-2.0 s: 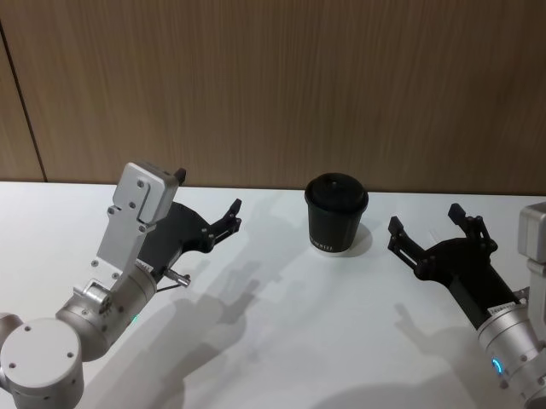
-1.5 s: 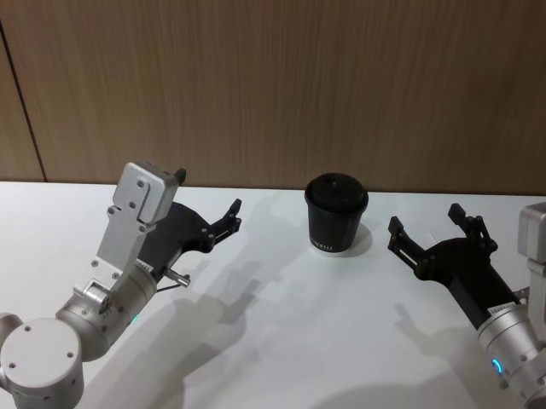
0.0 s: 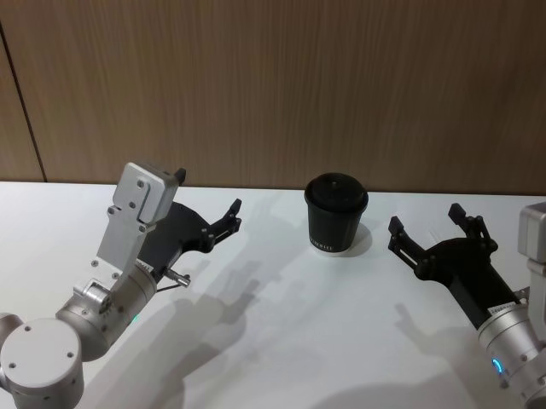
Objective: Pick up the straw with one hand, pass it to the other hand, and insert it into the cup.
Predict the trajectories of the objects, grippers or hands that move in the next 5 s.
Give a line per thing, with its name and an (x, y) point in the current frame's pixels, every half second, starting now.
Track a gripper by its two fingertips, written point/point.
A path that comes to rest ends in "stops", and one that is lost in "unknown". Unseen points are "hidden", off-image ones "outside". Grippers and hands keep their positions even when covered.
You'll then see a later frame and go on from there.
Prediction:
robot's right gripper: (394, 221)/(453, 208) (399, 229)/(455, 211) (413, 240)/(466, 222) (431, 255)/(483, 241) (444, 269)/(497, 256) (453, 281)/(505, 268) (457, 287)/(509, 276) (460, 292)/(512, 280) (460, 296)/(511, 283) (462, 299)/(513, 288) (463, 304)/(514, 293)

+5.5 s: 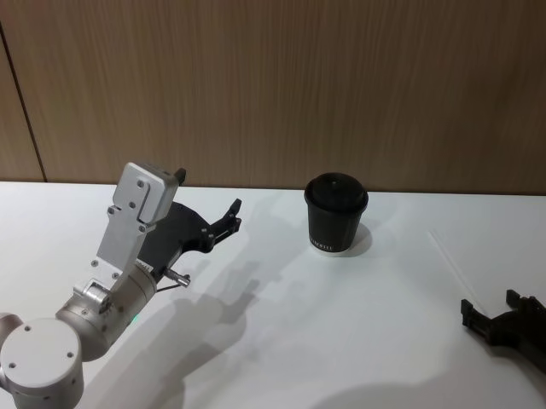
white straw: (461, 275) (462, 275) (463, 275) (463, 274) (478, 256) (487, 190) (466, 149) (444, 109) (421, 85) (400, 88) (395, 90)
robot's left gripper: (183, 171)/(237, 202) (183, 171)/(237, 202) (183, 171)/(237, 202) (183, 171)/(237, 202) (183, 171)/(237, 202) (183, 171)/(237, 202) (183, 171)/(237, 202) (183, 171)/(237, 202) (183, 171)/(237, 202) (184, 171)/(237, 202) (202, 172)/(253, 202)
robot's right gripper: (465, 305)/(510, 294) (476, 303)/(498, 298) (488, 302)/(490, 302) (489, 302)/(490, 302) (497, 279)/(499, 278) (512, 229)/(514, 229) (518, 170)/(520, 169) (493, 136)/(495, 135) (460, 137)/(462, 136) (446, 141)/(447, 140) (441, 143)/(443, 142)

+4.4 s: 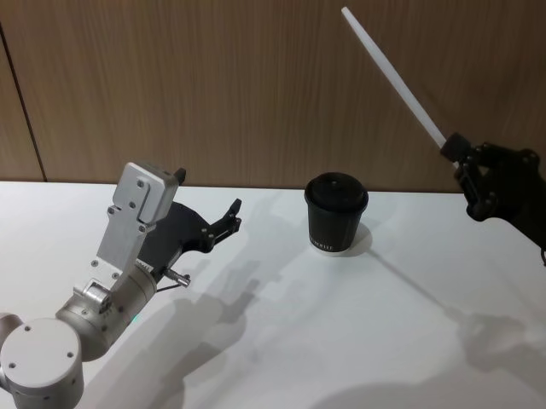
robot's left gripper: (183, 171)/(237, 202) (196, 172)/(248, 202) (226, 167)/(275, 194) (255, 154)/(298, 173) (294, 121)/(331, 132) (319, 101)/(356, 108) (332, 90)/(370, 95) (346, 91)/(383, 97) (365, 90)/(400, 98) (374, 86)/(409, 93) (381, 84)/(410, 89)

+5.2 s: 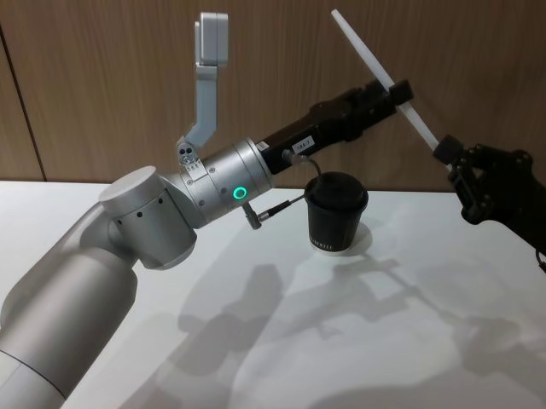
white straw: (393, 91) (393, 97) (393, 101) (389, 101) (374, 106) (352, 108) (326, 102) (308, 97) (306, 92) (313, 90) (322, 97)
robot's left gripper: (385, 84)/(407, 88) (390, 86)/(397, 88) (390, 88)/(393, 88) (389, 88)/(390, 88) (375, 96)/(376, 96) (356, 103)/(358, 104) (330, 97)/(332, 98) (310, 89)/(311, 91) (309, 85)/(311, 86) (316, 82)/(318, 83) (324, 89)/(326, 90)
robot's right gripper: (440, 143)/(441, 142) (440, 143)/(441, 142) (435, 145)/(442, 138) (422, 151)/(448, 127) (415, 161)/(458, 121) stops

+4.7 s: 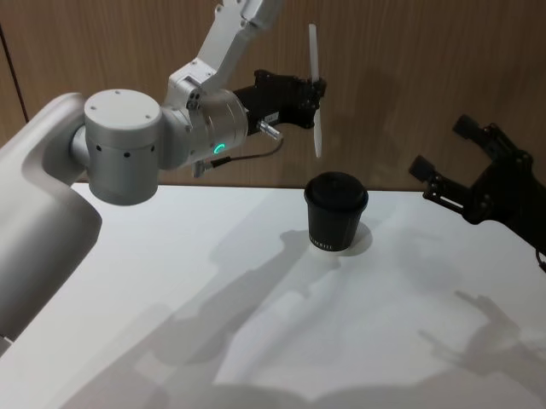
white straw: (316, 91) (326, 100) (331, 107) (333, 111) (334, 115) (334, 118) (333, 122) (334, 145) (331, 174) stops
robot's left gripper: (319, 83)/(321, 85) (330, 94)/(332, 95) (335, 100)/(337, 101) (337, 104)/(339, 105) (339, 106)/(340, 107) (337, 108)/(338, 109) (336, 114)/(337, 115) (335, 116)/(339, 119) (328, 111)/(350, 125) (319, 105)/(359, 131) (314, 111)/(356, 140)
robot's right gripper: (415, 161)/(458, 121) (415, 161)/(458, 121) (415, 161)/(458, 121) (415, 161)/(458, 121) (415, 161)/(458, 121) (415, 161)/(458, 121) (415, 161)/(458, 121) (415, 161)/(458, 121) (415, 161)/(458, 121) (415, 161)/(459, 121) (406, 147)/(451, 111)

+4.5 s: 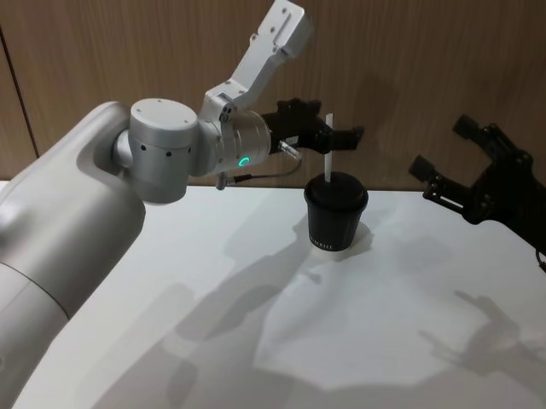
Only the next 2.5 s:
robot's left gripper: (319, 105)/(359, 131) (314, 111)/(356, 140) (318, 117)/(360, 150) (324, 126)/(367, 161) (325, 131)/(368, 167) (325, 132)/(368, 169)
robot's right gripper: (415, 161)/(459, 121) (406, 147)/(451, 111) (384, 135)/(432, 107) (363, 122)/(415, 97) (353, 116)/(406, 92) (351, 114)/(404, 90)

